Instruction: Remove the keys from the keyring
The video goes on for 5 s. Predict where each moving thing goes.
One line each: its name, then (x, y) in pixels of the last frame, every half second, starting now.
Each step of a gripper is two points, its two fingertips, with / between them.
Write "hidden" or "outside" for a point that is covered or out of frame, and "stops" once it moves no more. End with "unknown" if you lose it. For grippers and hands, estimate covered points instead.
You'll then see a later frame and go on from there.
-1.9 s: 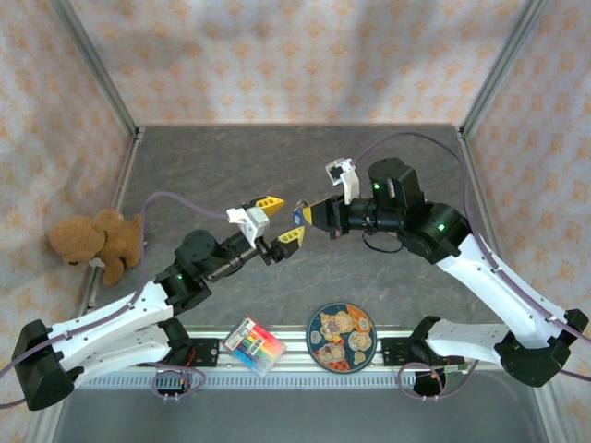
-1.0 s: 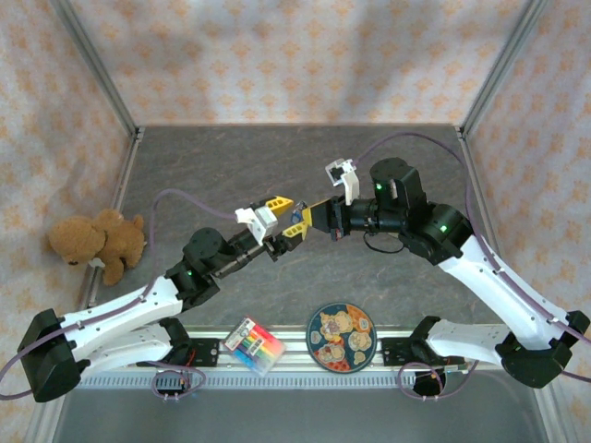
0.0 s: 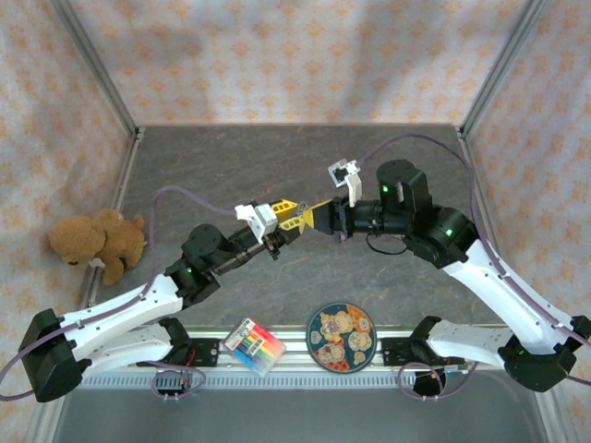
keyring with key and blue tag: (301, 211) (301, 211) (302, 212) (302, 212) (299, 206) (302, 192) (306, 182) (309, 185) (312, 189) stops
robot's left gripper: (299, 205)/(305, 214) (300, 204)/(304, 209) (303, 208)/(303, 208) (304, 215)/(304, 215) (301, 203)/(301, 204) (306, 188)/(306, 188) (310, 177)/(310, 177) (315, 183)/(315, 183) (316, 186)/(316, 186) (316, 190)/(316, 190) (316, 192)/(316, 192)
robot's right gripper: (306, 215)/(306, 215) (306, 215)/(306, 215) (307, 213)/(307, 213) (321, 210)/(321, 210) (321, 218)/(333, 208) (335, 192)/(361, 187) (342, 172)/(346, 178) (324, 183)/(321, 185) (318, 187)/(315, 187) (323, 192)/(322, 191) (322, 192)/(322, 191)

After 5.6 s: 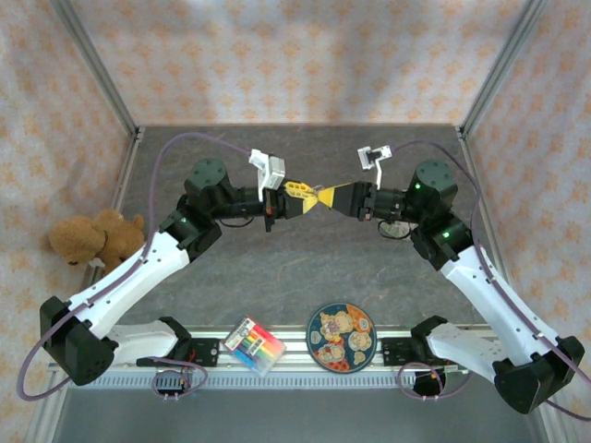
keyring with key and blue tag: (314, 193) (314, 194) (313, 195) (310, 195) (306, 195) (304, 195) (305, 196) (306, 197) (305, 197) (302, 197) (300, 192)
robot's left gripper: (316, 196)/(316, 196) (315, 192)/(316, 193) (312, 193)/(312, 193) (309, 191)/(309, 192) (308, 191)/(308, 191) (305, 191)/(305, 192) (302, 193)/(302, 193) (302, 193)/(302, 193) (305, 193)/(305, 193) (304, 192)/(304, 192) (301, 189)/(302, 189)
robot's right gripper: (320, 196)/(320, 195) (322, 193)/(323, 192) (318, 187)/(321, 187) (313, 190)/(312, 191) (317, 188)/(315, 189) (308, 192)/(307, 193) (308, 193)/(307, 194) (308, 190)/(308, 191) (308, 192)/(308, 194) (305, 193)/(307, 194) (301, 191)/(304, 191)

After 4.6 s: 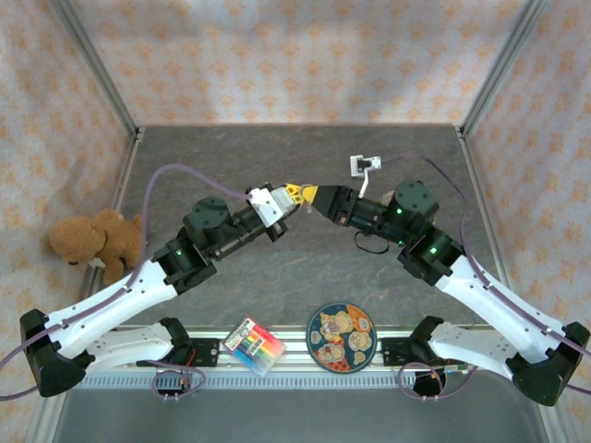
keyring with key and blue tag: (302, 197) (299, 191) (296, 188) (295, 188) (298, 199) (302, 211) (304, 218) (304, 221) (299, 212) (297, 209) (293, 192)
robot's left gripper: (303, 191)/(304, 191) (301, 188)/(301, 189) (296, 184)/(296, 184) (293, 183)/(293, 183) (297, 198)/(297, 199) (301, 210)/(301, 210) (303, 219)/(303, 219) (303, 221)/(303, 221) (299, 211)/(299, 211) (298, 211)/(298, 212) (289, 195)/(289, 196)
robot's right gripper: (304, 192)/(306, 193) (300, 191)/(303, 191) (293, 187)/(299, 187) (295, 186)/(295, 186) (303, 201)/(303, 201) (308, 210)/(308, 210) (311, 220)/(311, 220) (313, 225)/(313, 225) (312, 220)/(312, 220) (312, 227)/(328, 207) (325, 176)/(343, 174)

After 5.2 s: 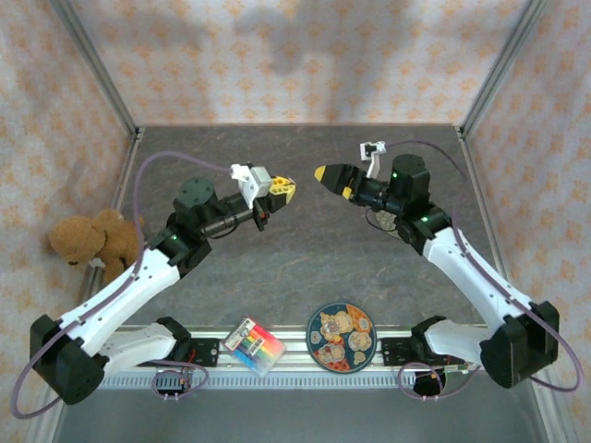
keyring with key and blue tag: (291, 186) (301, 177) (305, 177) (305, 178) (302, 180) (304, 182) (305, 183) (305, 182) (312, 193) (314, 208) (312, 217)
robot's left gripper: (293, 185)/(293, 185) (304, 171)/(305, 172) (307, 175)/(307, 176) (306, 177)/(306, 177) (302, 178)/(302, 179) (305, 181)/(305, 181) (304, 184)/(305, 184) (305, 184)/(305, 184) (308, 191)/(308, 191) (311, 208)/(311, 208) (310, 215)/(310, 215)
robot's right gripper: (318, 173)/(331, 180) (316, 159)/(312, 169) (313, 168)/(306, 174) (311, 171)/(309, 173) (309, 180)/(308, 182) (305, 189)/(305, 191) (306, 189)/(306, 189) (307, 185)/(307, 185) (317, 194)/(317, 194) (324, 211)/(324, 211) (321, 221)/(321, 221)

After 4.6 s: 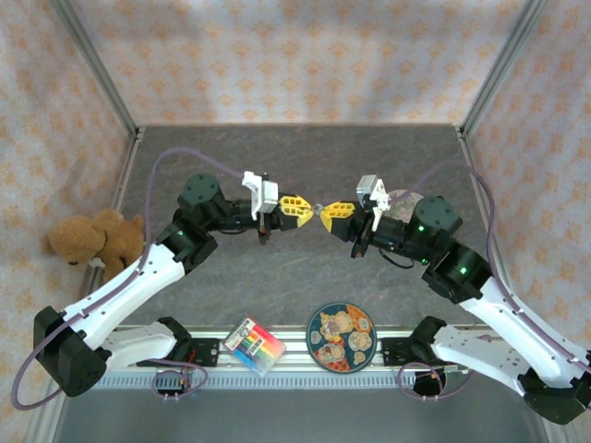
keyring with key and blue tag: (314, 211) (311, 219) (310, 224) (309, 227) (301, 226) (288, 223) (280, 219) (280, 215) (283, 211) (294, 207) (308, 204)
robot's left gripper: (311, 208)/(311, 208) (310, 216)/(310, 216) (309, 222)/(309, 223) (308, 225)/(308, 226) (306, 228)/(305, 228) (295, 226)/(295, 226) (287, 224)/(287, 224) (284, 206)/(289, 214) (276, 201)/(285, 217) (259, 198)/(280, 230) (260, 200)/(281, 224)
robot's right gripper: (323, 212)/(323, 212) (320, 223)/(320, 223) (316, 231)/(316, 231) (312, 235)/(312, 235) (308, 234)/(308, 234) (289, 228)/(289, 228) (283, 227)/(283, 227) (285, 215)/(285, 215) (286, 210)/(286, 210) (300, 200)/(300, 200) (318, 200)/(318, 200)

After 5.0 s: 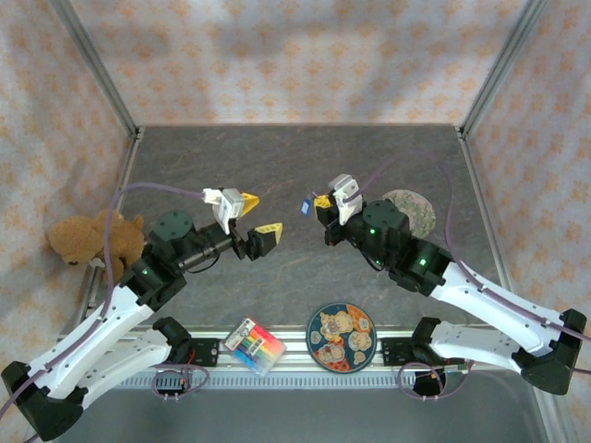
keyring with key and blue tag: (308, 204) (303, 206) (297, 203) (291, 206) (290, 206) (289, 205) (288, 205) (287, 204) (286, 204) (298, 192) (293, 192)
robot's left gripper: (259, 200)/(280, 224) (275, 205)/(291, 226) (281, 200)/(295, 219) (285, 201)/(297, 219) (286, 203)/(297, 219) (278, 198)/(291, 216) (282, 200)/(296, 216) (285, 202)/(297, 217) (282, 199)/(296, 216) (269, 188)/(284, 204) (278, 165)/(277, 172)
robot's right gripper: (318, 200)/(318, 200) (310, 206)/(310, 206) (302, 204)/(302, 204) (297, 205)/(297, 205) (295, 204)/(295, 204) (295, 204)/(295, 204) (294, 205)/(294, 205) (294, 203)/(294, 203) (293, 203)/(293, 203) (307, 189)/(307, 189) (302, 189)/(302, 189)

